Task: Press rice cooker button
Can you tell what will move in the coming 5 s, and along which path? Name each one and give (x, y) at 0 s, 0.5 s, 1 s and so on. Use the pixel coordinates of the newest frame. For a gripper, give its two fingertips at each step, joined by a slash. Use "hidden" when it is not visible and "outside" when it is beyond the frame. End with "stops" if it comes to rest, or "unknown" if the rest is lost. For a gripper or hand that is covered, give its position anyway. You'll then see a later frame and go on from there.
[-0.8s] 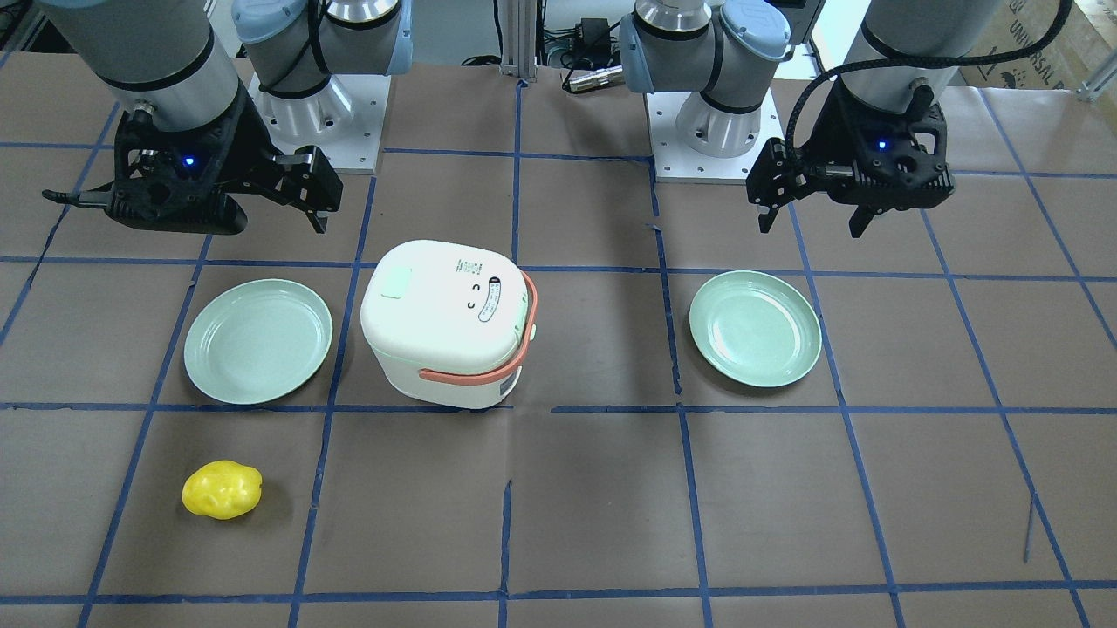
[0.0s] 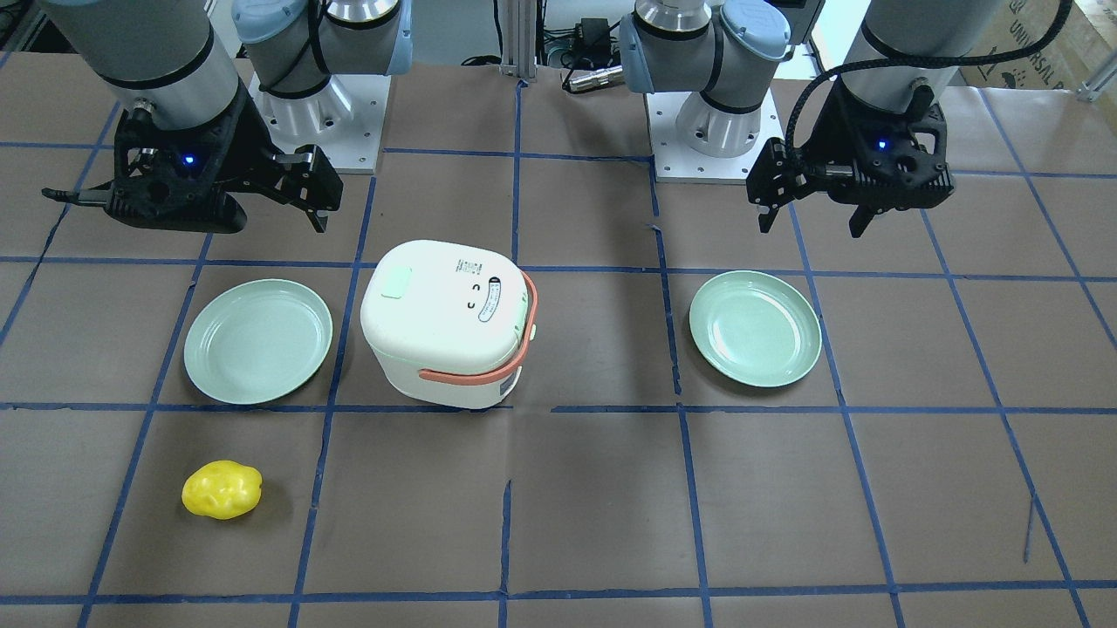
robot's right gripper: (319, 226)/(229, 220) (323, 239)/(233, 233) (351, 268)/(275, 263) (356, 273)/(336, 272) (375, 287)/(365, 286) (389, 287)/(380, 287) (388, 287)/(385, 287) (389, 290)/(387, 290) stops

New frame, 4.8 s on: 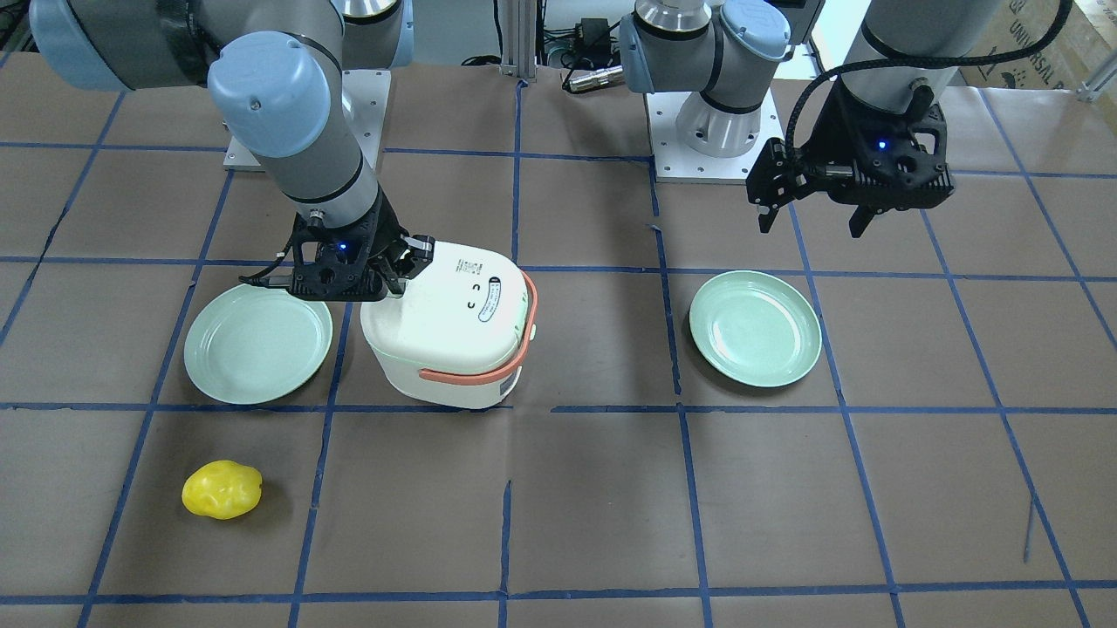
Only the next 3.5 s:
white rice cooker lid: (445, 302) (469, 288) (493, 274) (504, 267) stops
robot's right gripper: (398, 288)/(396, 288) (393, 285)/(387, 285) (344, 266)/(302, 261) (330, 260)/(239, 253) stops

